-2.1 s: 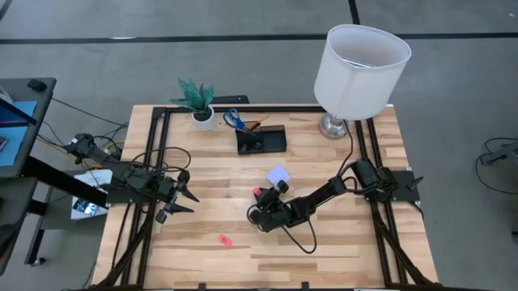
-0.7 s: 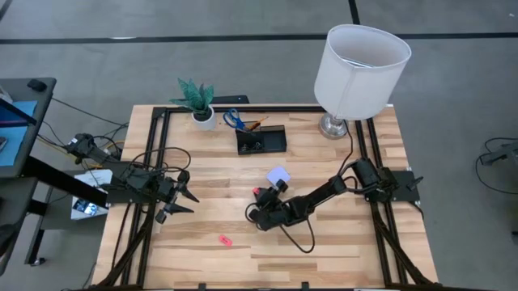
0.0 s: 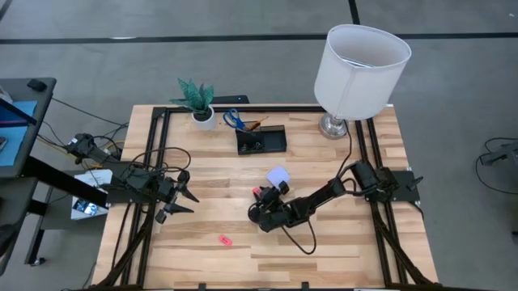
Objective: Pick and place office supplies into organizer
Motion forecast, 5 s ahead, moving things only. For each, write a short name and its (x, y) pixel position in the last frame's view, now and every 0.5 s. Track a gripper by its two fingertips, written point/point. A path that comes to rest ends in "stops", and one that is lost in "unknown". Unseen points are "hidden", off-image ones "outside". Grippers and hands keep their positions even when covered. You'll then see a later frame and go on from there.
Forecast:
pink eraser: (258, 192) (258, 192) (257, 192) (257, 192) (257, 192) (256, 185) hidden hidden (254, 145) (254, 142) (254, 140)
robot's right gripper: (256, 195)/(262, 189) (257, 194)/(262, 190) (257, 194)/(260, 191) (256, 194)/(259, 190) (254, 192)/(257, 189) (253, 185)/(256, 181) (250, 170)/(253, 165) (252, 153)/(254, 148) (252, 147)/(254, 143) (252, 142)/(253, 137) (252, 141)/(254, 137)

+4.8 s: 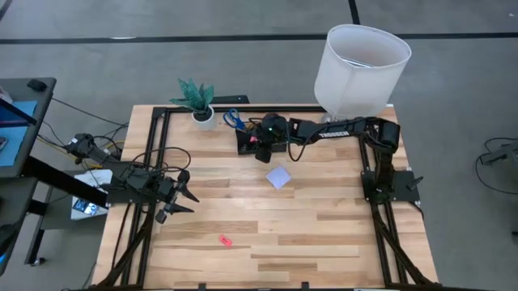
robot's left gripper: (199, 202)/(194, 211) (199, 202)/(194, 211) (199, 202)/(194, 211) (199, 202)/(194, 211) (199, 203)/(194, 211) (199, 210)/(194, 219) (203, 211)/(199, 219) (208, 215)/(203, 223) (211, 221)/(207, 229) (212, 226)/(207, 233) (217, 229)/(211, 236)
robot's right gripper: (253, 141)/(254, 137) (250, 141)/(251, 137) (249, 143)/(250, 138) (248, 141)/(249, 135) (245, 153)/(247, 147) (258, 193)/(260, 187) (261, 206)/(264, 199) (262, 209)/(265, 203) stops

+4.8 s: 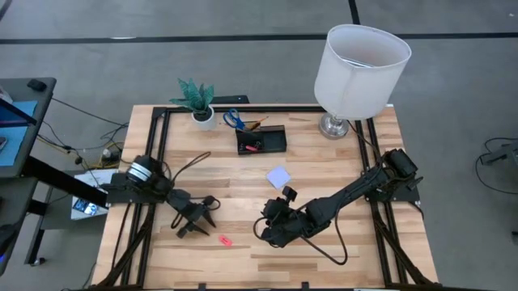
robot's left gripper: (215, 228)/(210, 235) (218, 229)/(212, 235) (221, 227)/(215, 234) (224, 232)/(219, 239) (223, 234)/(217, 241) (222, 236)/(216, 243) (219, 239)/(213, 246) (222, 239)/(216, 246) (226, 240)/(220, 247) (229, 241)/(223, 248) (231, 242)/(225, 248)
robot's right gripper: (262, 212)/(265, 205) (262, 212)/(265, 206) (262, 215)/(265, 208) (262, 215)/(265, 209) (263, 216)/(265, 210) (263, 217)/(265, 211) (263, 218)/(265, 211) (263, 218)/(265, 211) (265, 221)/(267, 214) stops

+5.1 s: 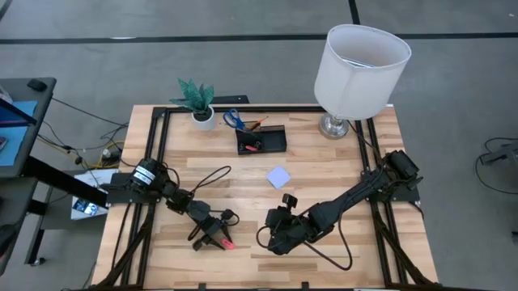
pink eraser: (228, 244) (228, 244) (228, 243) (228, 243) (228, 243) (230, 237) (235, 221) (240, 201) (245, 173) (248, 153) (248, 145)
robot's left gripper: (231, 242)/(225, 248) (231, 242)/(226, 247) (230, 243)/(226, 247) (230, 243)/(226, 247) (230, 243)/(226, 247) (231, 243)/(227, 247) (237, 235)/(233, 240) (245, 199)/(243, 204) (248, 168)/(248, 173) (252, 151)/(252, 155) (250, 138)/(250, 143)

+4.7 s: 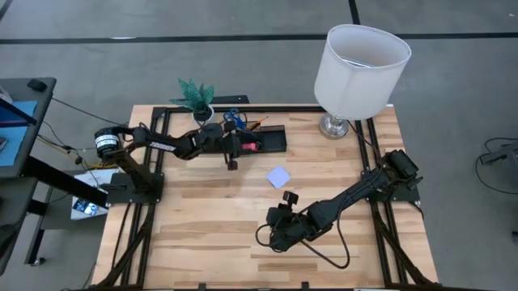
robot's left gripper: (251, 143)/(251, 148) (249, 138)/(249, 143) (247, 139)/(247, 144) (247, 140)/(247, 145) (247, 139)/(247, 143) (248, 138)/(248, 145) (247, 147)/(246, 154) (247, 184)/(244, 192) (233, 194)/(231, 202) stops
robot's right gripper: (268, 220)/(270, 213) (268, 220)/(270, 213) (268, 220)/(270, 213) (268, 218)/(270, 211) (268, 218)/(270, 211) (267, 218)/(269, 211) (268, 218)/(271, 211) (271, 213)/(276, 208) (266, 193)/(273, 188) (268, 185)/(282, 176) (268, 181)/(283, 170)

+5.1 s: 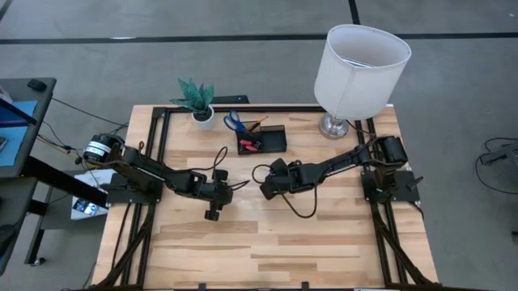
robot's right gripper: (267, 181)/(282, 170) (257, 195)/(270, 184) (268, 187)/(282, 176) (264, 185)/(279, 173) (268, 185)/(283, 173) (270, 183)/(285, 170) (271, 182)/(285, 169) (266, 181)/(280, 168) (262, 186)/(276, 172) (267, 184)/(281, 170) (269, 182)/(283, 169)

